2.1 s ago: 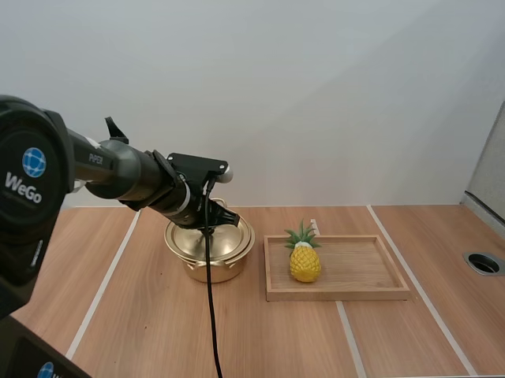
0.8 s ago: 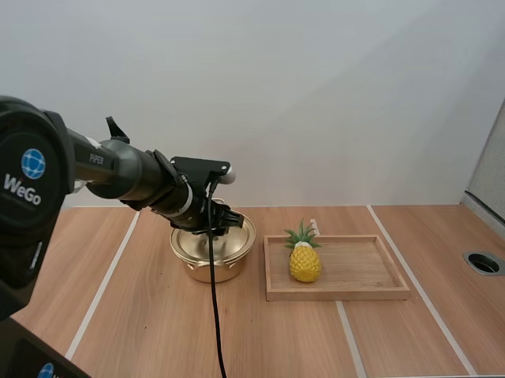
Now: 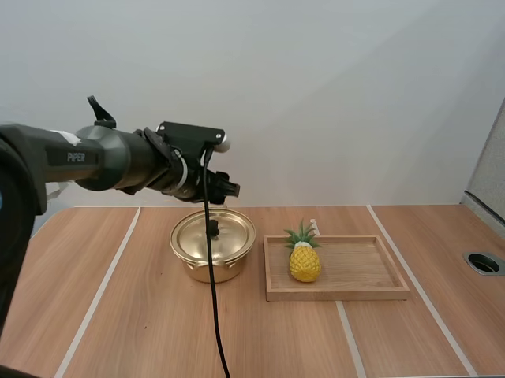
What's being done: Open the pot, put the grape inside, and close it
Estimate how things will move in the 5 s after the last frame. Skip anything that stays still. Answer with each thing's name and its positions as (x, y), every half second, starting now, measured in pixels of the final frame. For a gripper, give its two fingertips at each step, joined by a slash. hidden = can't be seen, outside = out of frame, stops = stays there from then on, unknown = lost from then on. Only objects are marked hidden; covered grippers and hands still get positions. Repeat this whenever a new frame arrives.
robot's left gripper: (191, 183)/(225, 189) (157, 35)/(202, 47) outside outside outside outside (96, 82)/(96, 82) (121, 178)/(122, 178) (143, 220)/(144, 220) (150, 226)/(150, 226) (152, 244)/(152, 244)
robot's right gripper: outside outside outside outside outside (395, 60)/(395, 60) (408, 117)/(408, 117) (385, 191)/(385, 191) (370, 262)/(370, 262) (368, 269)/(368, 269) (374, 265)/(374, 265)

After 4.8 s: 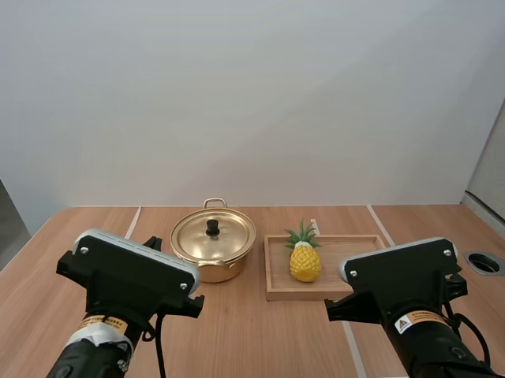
robot's left gripper: (157, 243)/(157, 243) (154, 244)/(154, 244) (161, 268)/(161, 268) (158, 268)/(158, 268) (158, 268)/(158, 268) (161, 268)/(161, 268) (163, 267)/(163, 267) (163, 267)/(163, 267) (152, 269)/(152, 269) stops
robot's right gripper: (373, 265)/(373, 265) (369, 281)/(369, 281) (365, 282)/(365, 282) (364, 282)/(364, 282) (355, 277)/(355, 277) (349, 276)/(349, 276) (344, 278)/(344, 278) stops

